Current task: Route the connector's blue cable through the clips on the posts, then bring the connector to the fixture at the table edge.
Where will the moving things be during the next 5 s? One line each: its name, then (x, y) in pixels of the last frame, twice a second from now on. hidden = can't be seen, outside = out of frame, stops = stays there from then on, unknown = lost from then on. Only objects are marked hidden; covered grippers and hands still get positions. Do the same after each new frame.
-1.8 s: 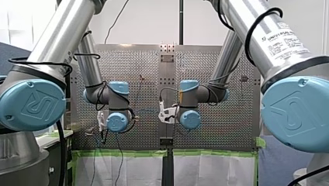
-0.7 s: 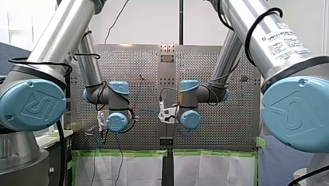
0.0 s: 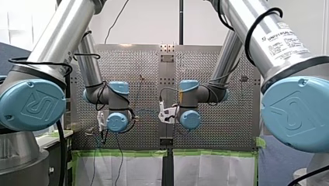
blue cable with connector: (119, 145) (119, 145) (119, 145) (119, 145) (119, 145) (119, 145) (117, 148) (116, 151) stops
robot's left gripper: (129, 113) (129, 113) (129, 113) (129, 113) (129, 113) (129, 113) (129, 113) (131, 118) (129, 126) (129, 126) (131, 124)
robot's right gripper: (176, 110) (176, 110) (176, 110) (176, 110) (176, 110) (176, 110) (176, 110) (171, 116) (172, 128) stops

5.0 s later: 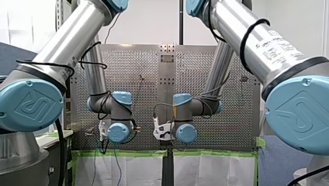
blue cable with connector: (115, 153) (120, 143) (121, 134) (120, 127) (113, 123) (114, 121) (116, 120) stops
robot's left gripper: (131, 124) (133, 112) (130, 95) (124, 83) (119, 79) (123, 82) (124, 79) (125, 80) (125, 80) (127, 80) (127, 78)
robot's right gripper: (171, 127) (173, 108) (173, 90) (175, 80) (178, 79) (177, 79) (177, 79) (180, 78) (182, 78) (184, 78) (189, 77)

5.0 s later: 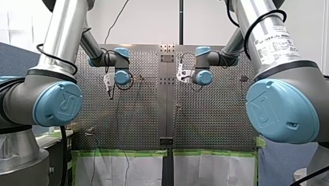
blue cable with connector: (118, 118) (120, 118) (123, 118) (126, 118) (129, 118) (132, 118) stops
robot's left gripper: (127, 78) (128, 79) (128, 82) (130, 81) (132, 79) (135, 77) (135, 74) (135, 75) (135, 75) (136, 75) (140, 72)

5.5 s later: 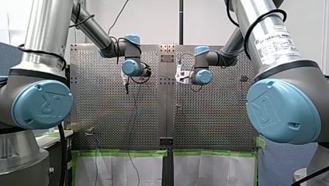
blue cable with connector: (135, 117) (135, 117) (135, 117) (135, 117) (135, 117) (135, 117) (135, 117) (130, 120) (127, 123) (127, 126) (128, 129)
robot's left gripper: (148, 72) (148, 80) (150, 78) (150, 76) (149, 76) (148, 76) (152, 76) (156, 88) (157, 92) (160, 101) (163, 106)
robot's right gripper: (187, 79) (187, 78) (187, 79) (187, 79) (187, 79) (188, 79) (188, 81) (191, 89) (195, 93) (200, 96) (202, 107)

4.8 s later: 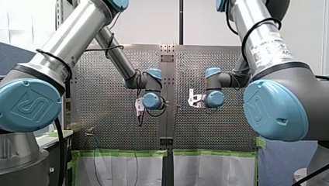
blue cable with connector: (126, 128) (130, 129) (132, 128) stops
robot's left gripper: (161, 104) (163, 106) (165, 108) (169, 108) (168, 107) (167, 105) (167, 106) (167, 107) (165, 110) (165, 110) (164, 106)
robot's right gripper: (202, 103) (203, 108) (206, 106) (208, 106) (209, 106) (209, 106) (210, 106) (210, 106) (209, 106) (210, 106) (214, 104)

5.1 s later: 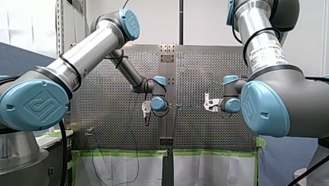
robot's left gripper: (164, 106) (165, 109) (171, 112) (171, 110) (174, 106) (175, 108) (177, 107) (177, 107) (175, 102) (167, 93) (161, 85)

